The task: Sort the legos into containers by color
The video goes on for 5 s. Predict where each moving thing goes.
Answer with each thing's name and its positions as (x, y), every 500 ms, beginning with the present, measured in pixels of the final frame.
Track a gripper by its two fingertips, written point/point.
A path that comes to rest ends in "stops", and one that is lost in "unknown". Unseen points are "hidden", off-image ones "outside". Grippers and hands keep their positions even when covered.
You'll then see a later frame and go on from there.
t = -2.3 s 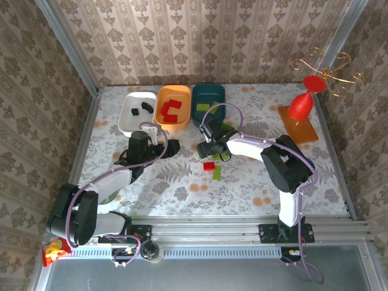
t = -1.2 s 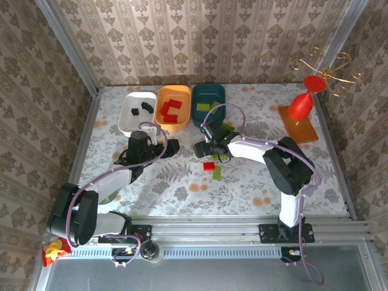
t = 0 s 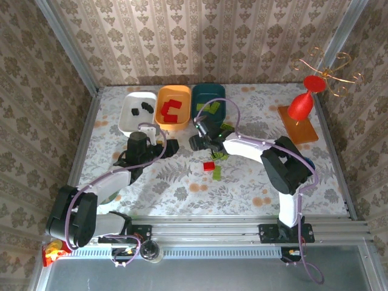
red lego brick: hidden (229, 139) (229, 139) (229, 139) hidden hidden hidden hidden hidden (189, 112) hidden
robot's left gripper: (162, 142)/(177, 141) (165, 142)/(179, 142) (171, 145)/(185, 146) (182, 145)/(196, 149) (184, 147)/(197, 151) (181, 148)/(195, 152) (181, 148)/(195, 151) (181, 148)/(195, 151) (161, 142)/(176, 142) (148, 141)/(164, 138) (151, 141)/(165, 138)
robot's right gripper: (195, 142)/(206, 138) (204, 98)/(216, 98) (201, 90)/(216, 90) (223, 133)/(239, 132) (225, 140)/(237, 139) (226, 138)/(236, 137) (230, 139)/(239, 138) (231, 139)/(238, 139) (219, 126)/(225, 125) (182, 109)/(187, 108) (182, 106)/(192, 105)

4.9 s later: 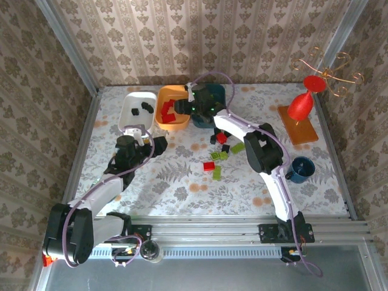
green lego brick: (238, 148) (238, 148) hidden hidden (238, 149) (242, 152) hidden hidden hidden (200, 109) (207, 116)
robot's left gripper: (149, 140)/(164, 138) (166, 144)/(180, 143) (176, 145)/(189, 147) (176, 145)/(189, 147) (176, 144)/(189, 146) (176, 144)/(189, 146) (176, 144)/(189, 146) (165, 139)/(180, 140) (146, 137)/(164, 137) (151, 140)/(168, 140) (174, 140)/(189, 145)
robot's right gripper: (177, 104)/(186, 103) (210, 135)/(225, 132) (227, 149)/(244, 148) (234, 138)/(252, 139) (235, 143)/(253, 144) (239, 150)/(257, 151) (242, 153)/(251, 153) (231, 143)/(238, 143) (191, 116)/(197, 116) (199, 102)/(206, 102) (209, 110)/(222, 110)

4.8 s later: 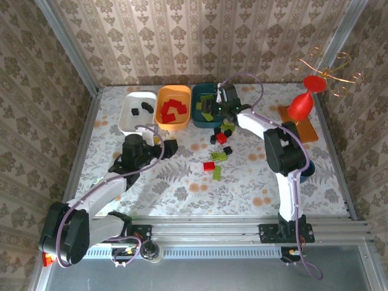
red lego brick: (209, 166) (209, 166) (209, 166) (209, 167) (209, 167) hidden hidden hidden (170, 117) stops
robot's left gripper: (160, 138)/(176, 140) (193, 147)/(206, 156) (198, 164)/(207, 175) (207, 164)/(212, 172) (201, 165)/(204, 170) (169, 123)/(175, 124) (166, 112)/(176, 113) (177, 127)/(191, 131) (174, 142)/(188, 145) (171, 142)/(186, 146) (168, 143)/(183, 146)
robot's right gripper: (204, 105)/(216, 106) (231, 127)/(250, 127) (243, 140)/(263, 141) (243, 141)/(263, 142) (243, 141)/(263, 143) (232, 145)/(250, 143) (228, 146)/(247, 146) (230, 151)/(248, 149) (221, 142)/(233, 140) (218, 140)/(227, 138) (219, 143)/(225, 141)

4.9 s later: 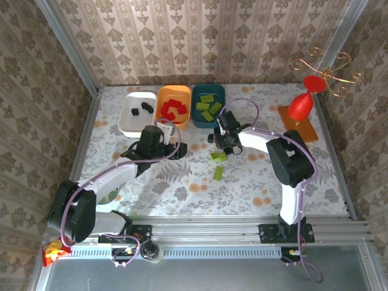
red lego brick: hidden (195, 125) (179, 121) stops
robot's left gripper: (170, 142)/(185, 146) (148, 144)/(163, 143) (148, 142)/(163, 142) (151, 142)/(165, 142) (162, 137)/(175, 137) (177, 143)/(191, 145) (200, 142)/(212, 144) (210, 137)/(216, 138) (191, 141)/(195, 142) (137, 114)/(142, 113) (133, 110)/(145, 105)
robot's right gripper: (219, 142)/(225, 141) (193, 129)/(199, 128) (171, 115)/(179, 114) (186, 116)/(198, 114) (206, 139)/(220, 137) (209, 141)/(223, 140) (233, 137)/(252, 138) (240, 143)/(259, 144) (236, 143)/(255, 144) (228, 146)/(246, 146) (225, 152)/(243, 153)

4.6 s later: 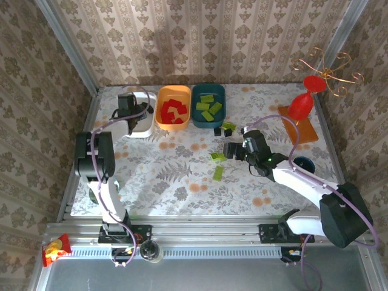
robot's left gripper: (136, 112)/(141, 110) (134, 111)/(146, 106) (151, 125)/(162, 121) (151, 125)/(162, 121) (152, 125)/(163, 122) (153, 127)/(164, 123) (149, 131)/(161, 126) (146, 135)/(158, 130) (157, 142)/(170, 139) (174, 150)/(186, 149) (179, 146)/(189, 148)
robot's right gripper: (227, 147)/(246, 147) (224, 153)/(241, 153) (220, 145)/(235, 144) (229, 147)/(242, 146) (233, 154)/(243, 154) (232, 152)/(238, 152) (201, 138)/(206, 137) (181, 146)/(188, 145) (194, 142)/(205, 142) (212, 141)/(224, 141) (215, 142)/(227, 143)

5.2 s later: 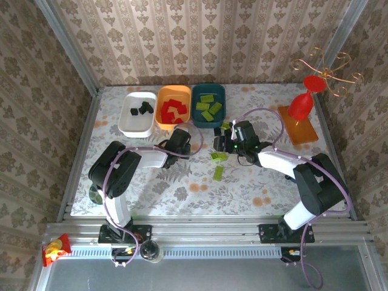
black lego brick: (218, 132) (218, 132) (218, 132) (218, 132) (218, 132) (218, 132) hidden hidden hidden hidden (141, 118)
robot's left gripper: (180, 146)/(186, 147) (151, 129)/(157, 129) (130, 113)/(136, 111) (131, 119)/(144, 114) (187, 135)/(201, 138) (206, 131)/(220, 136) (209, 130)/(222, 134) (212, 129)/(220, 132) (201, 135)/(208, 137) (143, 114)/(149, 113) (130, 109)/(142, 104)
robot's right gripper: (216, 142)/(228, 143) (217, 143)/(229, 144) (216, 146)/(229, 146) (221, 139)/(235, 140) (234, 137)/(251, 139) (239, 142)/(258, 144) (239, 142)/(259, 144) (239, 142)/(259, 144) (238, 142)/(258, 144) (236, 141)/(256, 143) (231, 139)/(250, 141)

